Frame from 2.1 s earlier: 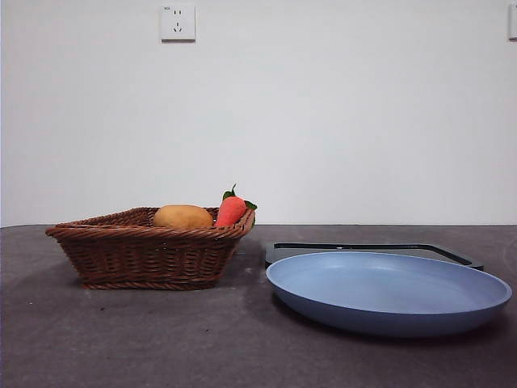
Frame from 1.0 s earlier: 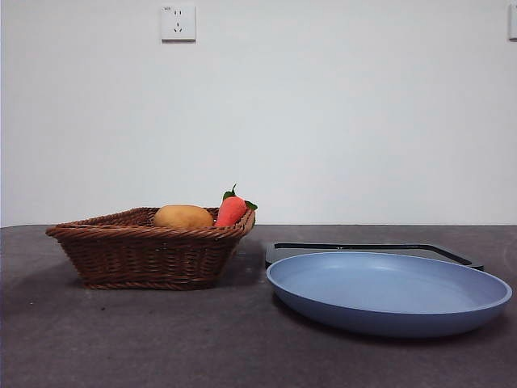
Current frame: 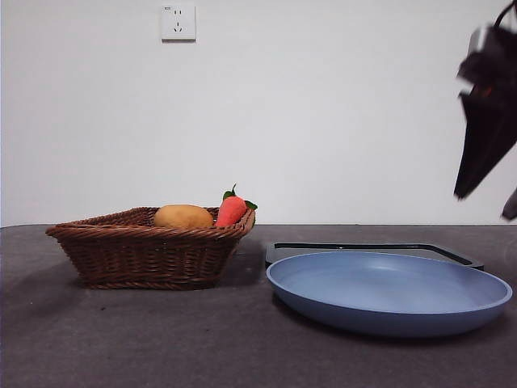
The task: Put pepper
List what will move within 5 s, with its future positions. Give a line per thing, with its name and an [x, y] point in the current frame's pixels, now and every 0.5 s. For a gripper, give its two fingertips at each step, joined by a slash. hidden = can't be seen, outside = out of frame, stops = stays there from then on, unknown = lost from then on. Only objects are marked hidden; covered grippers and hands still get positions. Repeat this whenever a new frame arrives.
blue plate: [389, 293] [389, 293] [390, 272] [402, 190] [415, 108] [415, 108] [415, 108] [414, 116] [392, 147] [361, 183] [354, 194]
green pepper: hidden hidden hidden hidden hidden hidden hidden [168, 204] [218, 175] [284, 178] [314, 180]
left gripper: outside outside outside outside [127, 173]/[170, 165] [124, 234]/[166, 233] [130, 247]/[161, 247] [147, 202]/[171, 205] [197, 172]/[225, 180] [261, 178]/[291, 186] [275, 144]/[317, 143]
right gripper: [458, 198]/[505, 218] [465, 272]/[491, 283] [467, 259]/[478, 266] [483, 173]/[492, 180] [502, 95]/[511, 103] [502, 95]/[511, 103] [502, 95]/[511, 103] [501, 101]/[510, 109] [478, 136]/[487, 143] [447, 177]/[455, 183] [440, 190]/[448, 195]

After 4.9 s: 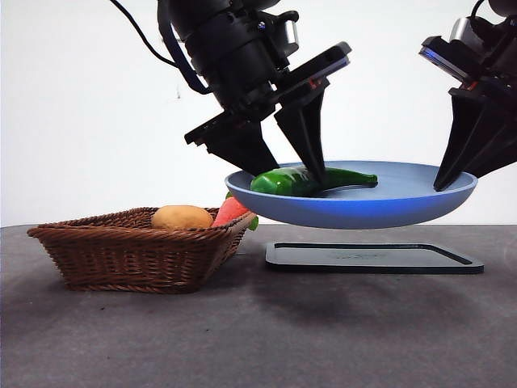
blue plate: [351, 194] [362, 193] [368, 222] [369, 240] [369, 247] stops
green pepper: [309, 181] [328, 179] [349, 216] [353, 233] [354, 239] stops
left gripper: [279, 175]/[324, 184] [265, 66]/[299, 44] outside outside outside outside outside outside outside outside outside
right gripper: [437, 190]/[445, 196] [447, 190]/[455, 195] [435, 217]/[442, 221] [433, 235]/[441, 241] [432, 206]/[456, 215] [457, 88]/[486, 101] outside outside outside outside outside

